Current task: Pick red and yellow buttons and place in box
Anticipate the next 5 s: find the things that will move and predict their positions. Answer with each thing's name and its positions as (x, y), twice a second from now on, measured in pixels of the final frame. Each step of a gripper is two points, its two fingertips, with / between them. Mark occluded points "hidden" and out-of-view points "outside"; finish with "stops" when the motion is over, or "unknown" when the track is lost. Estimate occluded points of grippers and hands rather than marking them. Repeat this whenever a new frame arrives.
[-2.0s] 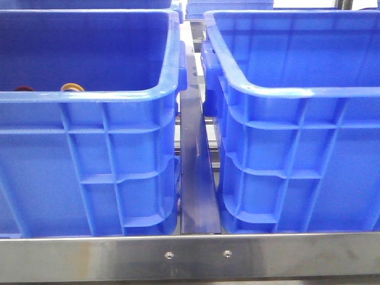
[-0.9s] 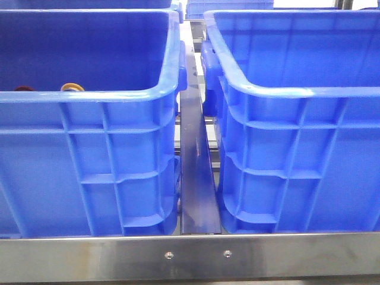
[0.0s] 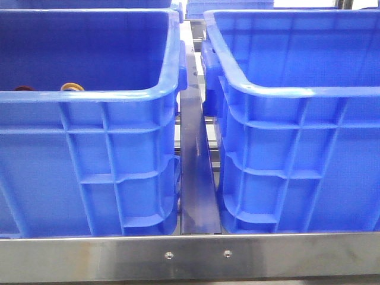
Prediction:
red push button: (24, 106) (24, 106) hidden hidden hidden (59, 12) (147, 18) (195, 36) stops
left gripper: outside (0, 83)/(27, 83) (0, 119)/(31, 118) (14, 91)/(42, 84) (28, 63)/(53, 51) (42, 34)/(64, 18) (121, 45)/(151, 29) (163, 63)/(201, 51) stops

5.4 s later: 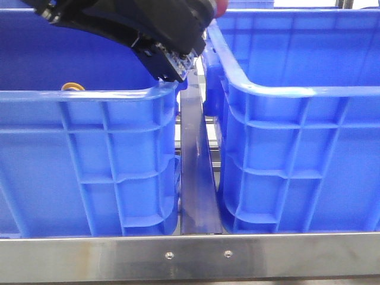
red push button: (195, 37) (194, 35) (194, 33) hidden (322, 25) (324, 40) (321, 68) (310, 87) (306, 95) stops
left gripper: (163, 64)/(201, 52) (163, 62)/(201, 50) (157, 60)/(201, 51) (142, 59)/(202, 56) stops
right gripper: outside outside (212, 24)/(205, 1) outside (324, 2)/(343, 5) (320, 16)/(340, 21) (314, 50)/(335, 54) (302, 69)/(322, 73) (291, 81)/(325, 81) (290, 62)/(330, 63) (322, 39)/(352, 40)

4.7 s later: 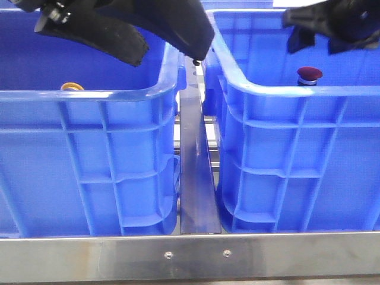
yellow push button: (69, 102) (69, 102) (69, 102) (69, 102) (69, 102) (69, 102) hidden (69, 93) (72, 21) (106, 18) (140, 14)
left gripper: (141, 62)/(202, 59) (141, 62)/(202, 59) (129, 54)/(189, 49) (44, 34)/(88, 29) (11, 59)/(49, 56) (29, 108)/(74, 105) (40, 120)/(71, 119) (49, 103)/(70, 101) (55, 43)/(75, 30) (87, 40)/(111, 26) (120, 38)/(147, 22)
right gripper: (290, 51)/(331, 53) (343, 31)/(366, 32) outside outside outside outside outside outside outside outside outside

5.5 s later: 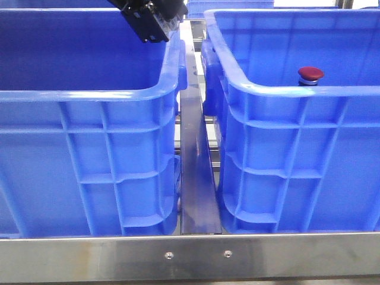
yellow push button: (173, 11) (173, 11) (173, 11) (173, 12) (243, 1) (344, 31) (373, 61) (371, 82) (373, 93) (372, 96) hidden
left gripper: (153, 36)/(183, 18) (153, 36)/(183, 18) (153, 36)/(183, 18) (152, 37)/(184, 20) (128, 23)/(186, 18) (127, 24)/(185, 20) (126, 25)/(184, 20) (127, 24)/(185, 19) stops
right gripper: outside (206, 7)/(205, 0) (201, 11)/(199, 0) (188, 2)/(187, 0) outside (337, 6)/(361, 8) (365, 39)/(379, 42) (360, 64)/(379, 68) (356, 72)/(379, 75) (351, 66)/(379, 68) (360, 9)/(379, 9)

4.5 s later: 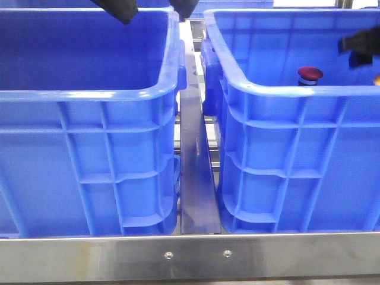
right gripper: (351, 66)/(379, 68) (360, 9)/(379, 9) outside outside outside outside outside outside outside outside outside

